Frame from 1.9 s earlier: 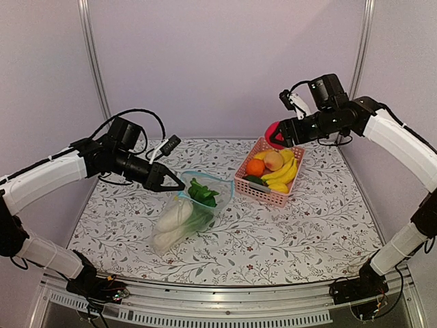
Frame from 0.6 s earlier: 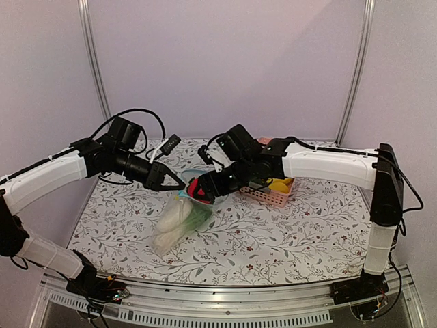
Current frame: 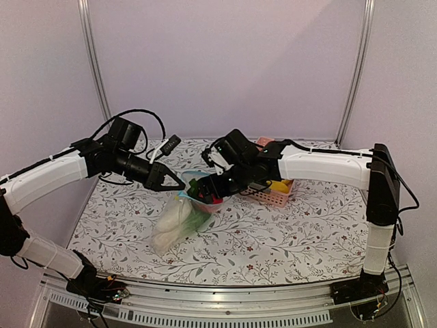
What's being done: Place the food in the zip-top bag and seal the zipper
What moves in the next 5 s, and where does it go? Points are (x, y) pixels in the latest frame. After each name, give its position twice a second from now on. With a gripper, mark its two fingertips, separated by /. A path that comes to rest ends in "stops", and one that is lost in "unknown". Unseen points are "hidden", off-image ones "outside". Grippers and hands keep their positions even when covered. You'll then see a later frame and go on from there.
yellow-orange peach: hidden (273, 161) (273, 161) (273, 161) (273, 161) (273, 161) (276, 155) (283, 142) (262, 146) (219, 174) (201, 188)
robot's left gripper: (184, 187)/(184, 187) (183, 186)/(183, 186) (182, 184)/(182, 184) (181, 183)/(181, 183) (179, 181)/(179, 181) (178, 180)/(178, 180) (178, 179)/(178, 179) (178, 179)/(178, 179) (181, 183)/(181, 183) (185, 187)/(185, 187) (185, 191)/(185, 191)
robot's right gripper: (196, 198)/(219, 191) (202, 166)/(227, 159) (243, 145)/(270, 141) (264, 159)/(287, 158) (264, 156)/(286, 158) (264, 157)/(285, 161) (268, 159)/(284, 162) (274, 152)/(291, 155) (262, 146)/(279, 147) (214, 178)/(224, 176) (199, 190)/(210, 188)

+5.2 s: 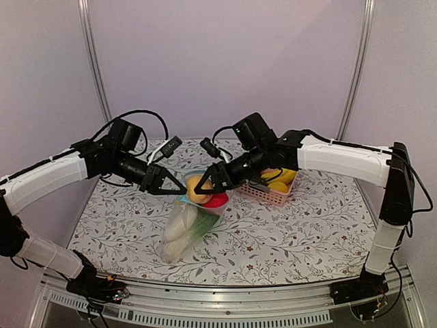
red apple: (215, 200) (216, 206) (218, 207) (220, 207) (220, 207) (221, 205) (228, 196) (243, 184) (248, 179) stops
yellow-orange peach: (199, 189) (198, 197) (197, 199) (197, 200) (197, 200) (198, 198) (201, 192) (214, 188) (223, 189) stops
clear zip-top bag: (193, 214) (191, 217) (192, 217) (193, 216) (193, 216) (195, 215) (205, 206) (224, 195) (234, 191) stops
green and white bok choy: (193, 224) (189, 227) (190, 227) (193, 225) (193, 225) (194, 224) (204, 217) (226, 204) (236, 201) stops
white radish: (181, 221) (176, 224) (176, 223) (178, 221) (178, 221) (179, 221) (189, 215) (211, 206) (221, 205) stops
robot's left gripper: (186, 192)/(186, 192) (185, 193)/(185, 193) (185, 193)/(185, 193) (185, 193)/(185, 193) (185, 193)/(185, 193) (185, 193)/(185, 193) (183, 184)/(183, 185) (170, 174)/(180, 187) (178, 196)/(188, 214) (194, 202)/(201, 212) (202, 203)/(205, 208)
robot's right gripper: (197, 192)/(208, 189) (193, 211)/(209, 201) (200, 199)/(218, 186) (229, 188)/(247, 179) (234, 193)/(250, 187) (237, 194)/(244, 191) (247, 176)/(247, 176) (262, 159)/(262, 159) (265, 150)/(265, 150) stops

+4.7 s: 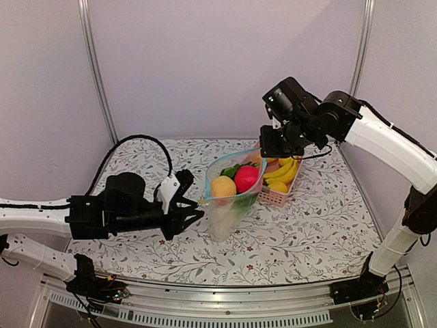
red apple: (248, 179) (249, 180) (249, 181) (248, 177) (251, 180) (249, 210) (245, 216) (244, 220) (243, 223) (242, 227) (242, 229)
yellow-orange peach: (223, 189) (225, 191) (224, 191) (221, 188) (225, 192) (223, 220) (218, 226) (216, 227) (214, 228) (212, 229) (211, 229)
clear zip-top bag: (234, 191) (236, 191) (234, 191) (234, 188) (238, 189) (242, 211) (237, 220) (237, 223) (236, 226) (235, 230) (234, 232)
green and white bok choy: (236, 201) (237, 202) (236, 202) (238, 202) (243, 203) (241, 223) (234, 235) (233, 238) (232, 240) (230, 242) (229, 243)
white radish: (221, 205) (223, 206) (222, 206) (221, 204) (225, 206) (224, 229) (218, 236) (216, 237) (214, 239) (211, 240) (209, 240)
robot's left gripper: (198, 206)/(203, 213) (203, 201)/(207, 208) (203, 198)/(209, 205) (202, 198)/(202, 198) (199, 188)/(199, 188) (209, 207)/(209, 207) (208, 208)/(208, 208) (205, 210)/(205, 210) stops
robot's right gripper: (265, 150)/(265, 150) (265, 150)/(265, 150) (264, 150)/(264, 150) (265, 149)/(265, 149) (282, 144)/(282, 144) (276, 144)/(299, 145) (227, 178)/(236, 165) (215, 201)/(215, 184) (207, 209)/(207, 195) (204, 209)/(204, 203) (204, 206)/(204, 205)

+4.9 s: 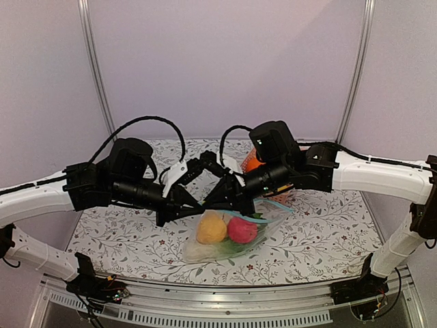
red apple: (242, 229) (241, 231) (242, 232) (244, 235) (246, 239) (246, 239) (246, 239) (246, 234) (247, 227) (239, 223) (229, 215)
yellow-orange peach: (211, 229) (209, 227) (209, 226) (210, 228) (213, 231) (212, 232) (212, 232) (212, 229) (212, 224) (205, 218) (197, 210)
clear zip-top bag: (234, 232) (233, 231) (233, 231) (235, 233) (238, 237) (238, 238) (238, 238) (238, 234) (239, 229) (233, 224) (223, 216)
green and white bok choy: (229, 243) (227, 243) (229, 245) (232, 248) (234, 250) (234, 251) (234, 251) (235, 247) (238, 242) (233, 238) (226, 232)
white radish: (210, 240) (207, 239) (207, 238) (209, 240) (211, 242) (211, 243) (211, 243) (212, 241) (214, 238) (210, 234) (204, 227)
robot's left gripper: (204, 210)/(204, 210) (201, 206)/(201, 206) (198, 202)/(198, 202) (195, 199)/(195, 199) (191, 188)/(198, 215) (205, 196)/(207, 210) (208, 198)/(210, 213) (209, 205)/(209, 205) (201, 193)/(201, 193) (192, 186)/(192, 186) (182, 177)/(182, 177)
robot's right gripper: (204, 207)/(204, 205) (206, 203)/(206, 202) (210, 201)/(210, 200) (216, 203)/(216, 201) (221, 211)/(221, 210) (221, 212)/(221, 211) (221, 212)/(221, 211) (221, 211)/(221, 209) (228, 202)/(228, 200) (235, 201)/(236, 200) (238, 198)/(238, 197)

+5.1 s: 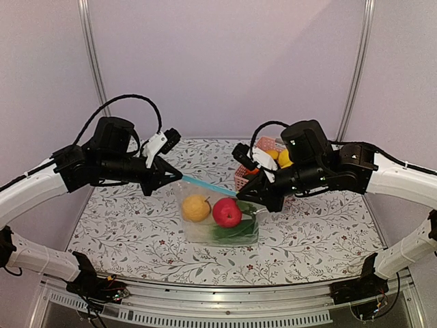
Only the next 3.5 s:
red apple: (227, 213) (216, 207) (207, 200) (197, 188) (185, 177) (174, 176) stops
yellow-orange peach: (195, 208) (186, 202) (177, 198) (168, 194) (160, 189) (155, 188) stops
clear zip-top bag: (221, 213) (210, 207) (201, 201) (191, 193) (179, 187) (172, 189) stops
green and white bok choy: (225, 229) (216, 223) (206, 217) (195, 207) (188, 201) (182, 195) stops
white radish: (203, 224) (194, 219) (185, 214) (175, 208) (170, 202) (165, 199) stops
robot's left gripper: (180, 175)/(180, 175) (168, 168)/(168, 168) (165, 166)/(165, 166) (157, 162)/(157, 162) (140, 162)/(140, 162) (124, 159)/(141, 156) (103, 158)/(124, 151) (83, 172)/(104, 164)
robot's right gripper: (239, 196)/(239, 195) (243, 195)/(244, 194) (246, 194)/(247, 193) (245, 192)/(262, 173) (267, 173)/(293, 163) (282, 174)/(308, 170) (300, 169)/(325, 171) (341, 168)/(363, 176)

